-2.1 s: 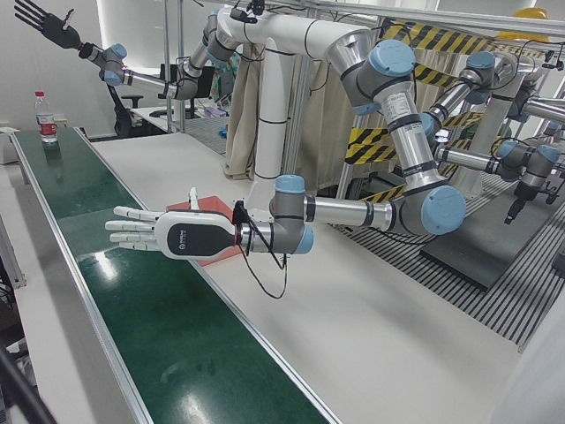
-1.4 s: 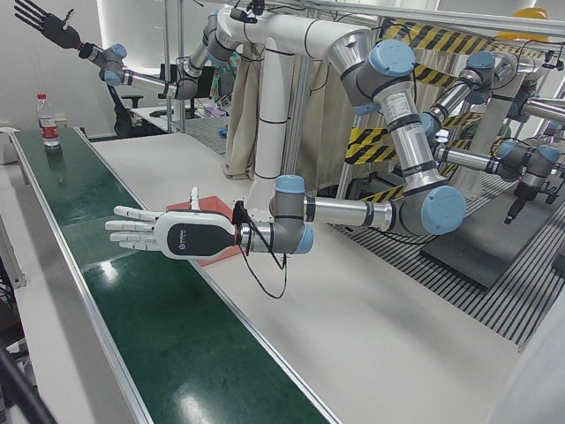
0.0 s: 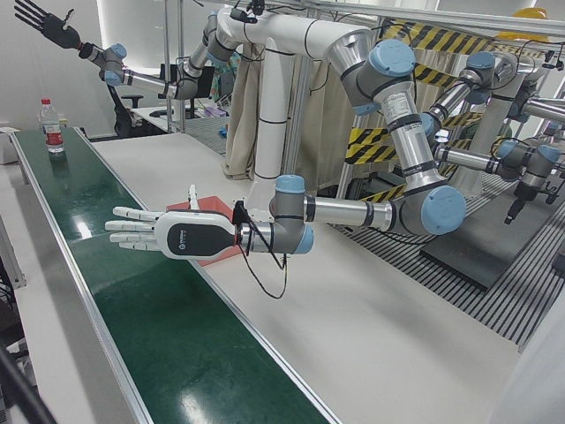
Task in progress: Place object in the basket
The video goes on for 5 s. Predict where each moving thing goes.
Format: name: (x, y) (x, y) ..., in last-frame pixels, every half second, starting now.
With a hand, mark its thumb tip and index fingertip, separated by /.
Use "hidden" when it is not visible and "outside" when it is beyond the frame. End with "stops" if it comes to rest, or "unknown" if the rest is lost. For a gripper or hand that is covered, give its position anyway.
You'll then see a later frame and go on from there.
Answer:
clear plastic bottle with red cap: (51, 127) (53, 130) (55, 132) (57, 134) (59, 137) (61, 139) (62, 142) (64, 144) (66, 147) (69, 149) (71, 152)

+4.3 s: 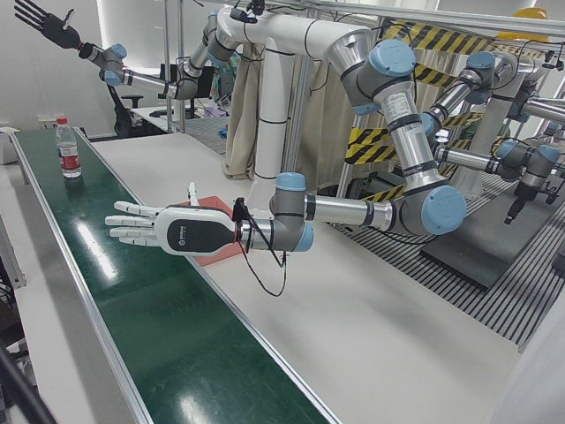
clear plastic bottle with red cap: (68, 148) (70, 151) (72, 154) (74, 157) (76, 160) (79, 164) (81, 167) (83, 170) (85, 173) (88, 177) (90, 181)
right white robot hand: (192, 184)/(115, 206) (192, 184)/(116, 205) (192, 184)/(117, 205) (193, 184)/(117, 205) (193, 183)/(116, 205) (192, 182)/(115, 204) (191, 182)/(115, 204) (191, 183)/(115, 204) (186, 182)/(111, 202) (179, 181)/(106, 200) (168, 176)/(93, 193)

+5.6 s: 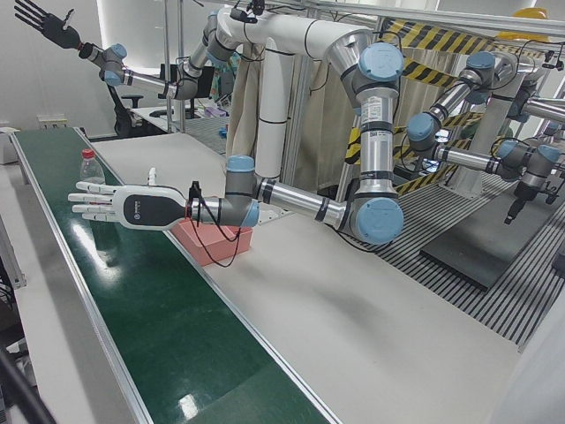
clear plastic bottle with red cap: (94, 186) (97, 191) (101, 195) (104, 200) (107, 205) (110, 202) (112, 199) (116, 196) (143, 187) (171, 178) (196, 171)
right white robot hand: (154, 169)/(77, 185) (149, 178)/(74, 194) (144, 187)/(72, 203) (141, 189)/(70, 205) (138, 190)/(69, 206) (132, 189)/(76, 201) (126, 188)/(83, 196) (121, 186)/(92, 191) (149, 179)/(122, 184) (176, 172)/(153, 177) (203, 166)/(181, 171)

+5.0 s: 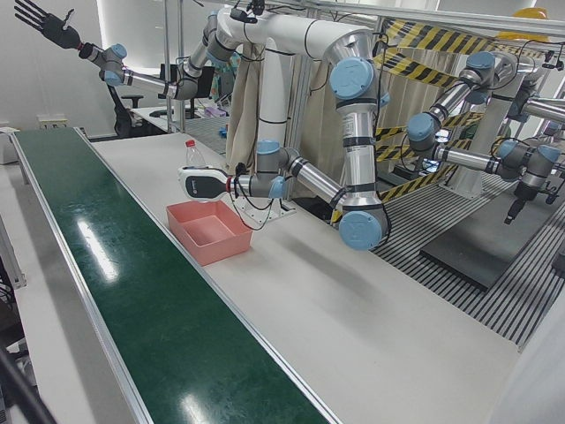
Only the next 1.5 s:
clear plastic bottle with red cap: (196, 170) (200, 174) (201, 190) (201, 211)
right white robot hand: (202, 166)/(181, 170) (211, 168)/(183, 173) (216, 163)/(182, 174) (220, 155)/(181, 174)

